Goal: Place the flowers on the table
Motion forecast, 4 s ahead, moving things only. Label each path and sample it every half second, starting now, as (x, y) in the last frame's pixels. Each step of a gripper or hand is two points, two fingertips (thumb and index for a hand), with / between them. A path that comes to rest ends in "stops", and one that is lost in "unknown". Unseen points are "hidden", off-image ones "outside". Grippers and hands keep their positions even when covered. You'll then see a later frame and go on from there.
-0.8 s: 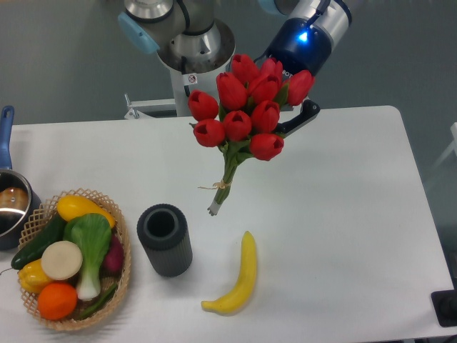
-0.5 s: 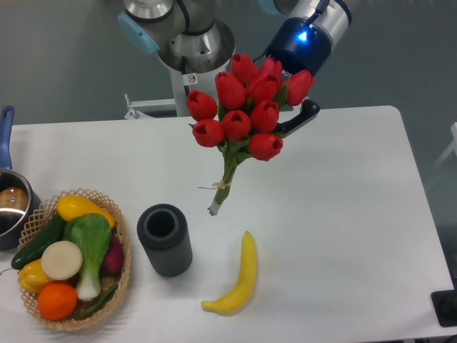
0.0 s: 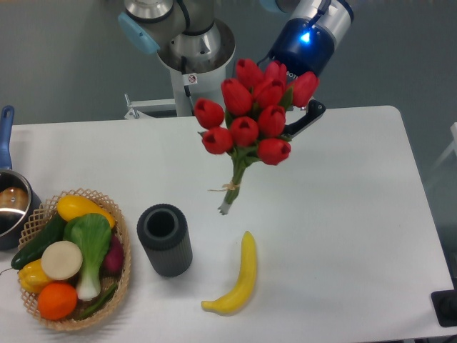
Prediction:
red tulip bouquet: (252, 128) (278, 137) (307, 144) (324, 152) (324, 167) (321, 185) (317, 204) (317, 215) (319, 219)
dark ribbed cylindrical vase: (165, 240) (165, 240) (165, 240) (165, 240) (165, 244) (166, 252) (167, 260) stops
human hand: outside outside outside (154, 337)/(164, 324) (158, 338)/(168, 327) (165, 339)/(176, 330) (172, 341)/(183, 334) outside outside
gripper: (256, 151)/(230, 136) (286, 160)/(259, 151) (325, 148)/(300, 148) (339, 142)/(318, 143) (333, 170)/(314, 168) (331, 185)/(312, 182) (326, 202)/(308, 199) (335, 207)/(306, 201) (365, 191)/(324, 187)

